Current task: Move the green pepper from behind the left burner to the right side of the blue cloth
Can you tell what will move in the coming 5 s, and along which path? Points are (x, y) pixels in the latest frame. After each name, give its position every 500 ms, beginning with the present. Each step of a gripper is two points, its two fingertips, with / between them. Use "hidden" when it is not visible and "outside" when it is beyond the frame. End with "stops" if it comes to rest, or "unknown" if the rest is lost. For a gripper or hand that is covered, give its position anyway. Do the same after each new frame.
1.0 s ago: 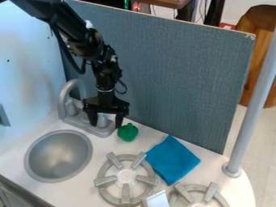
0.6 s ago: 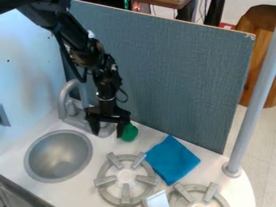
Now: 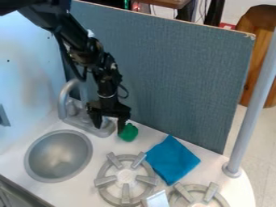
green pepper: (128, 132) (128, 132) (128, 132) (128, 132) (128, 132) (128, 132) (129, 131) (133, 130) (144, 138) (173, 148) (203, 159)
black robot gripper: (98, 128)/(119, 134) (109, 130)/(132, 134) (118, 129)/(140, 134) (118, 126)/(139, 133) (121, 127)/(141, 134) (120, 132)/(133, 133) (123, 132)/(133, 133) (125, 131)/(136, 132) (136, 139)/(147, 139) (165, 148)/(176, 150) (194, 158)/(205, 161)

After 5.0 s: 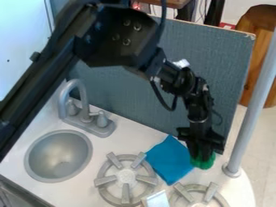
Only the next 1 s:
green pepper: (203, 159) (203, 170) (201, 174)
black robot gripper: (194, 158)/(205, 161) (193, 169)/(207, 174) (185, 173)/(204, 180)

